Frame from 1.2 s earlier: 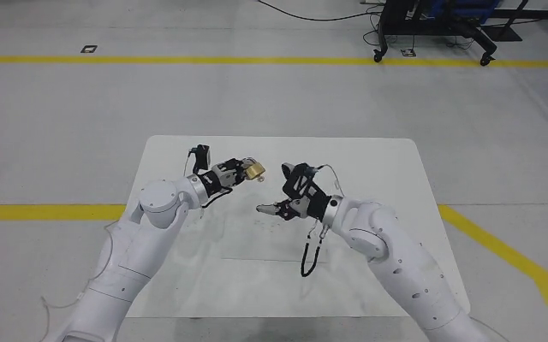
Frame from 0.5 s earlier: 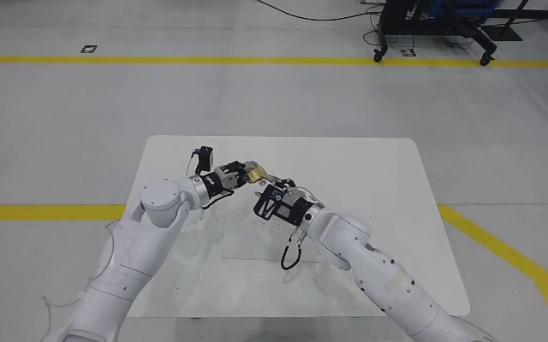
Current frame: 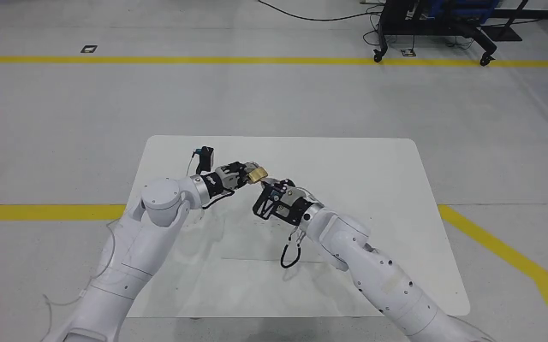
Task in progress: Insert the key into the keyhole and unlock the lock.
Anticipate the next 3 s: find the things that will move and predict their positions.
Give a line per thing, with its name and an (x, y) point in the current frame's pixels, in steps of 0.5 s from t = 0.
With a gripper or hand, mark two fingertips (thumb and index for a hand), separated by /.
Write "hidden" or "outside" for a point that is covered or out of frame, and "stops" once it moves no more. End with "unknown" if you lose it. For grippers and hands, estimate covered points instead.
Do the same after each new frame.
brass padlock: (255, 174) (257, 173) (259, 172) (271, 208) (277, 223) stops
small silver key: (262, 180) (269, 175) (271, 174) (282, 214) (286, 228) stops
robot's left gripper: (259, 166)/(259, 166) (258, 163)/(258, 163) (254, 160)/(254, 160) (272, 194)/(272, 194) (278, 215)/(278, 215) (261, 214)/(284, 206) (257, 181)/(287, 186)
robot's right gripper: (262, 181)/(263, 180) (268, 176)/(269, 175) (265, 184)/(281, 166) (313, 168)/(337, 146) stops

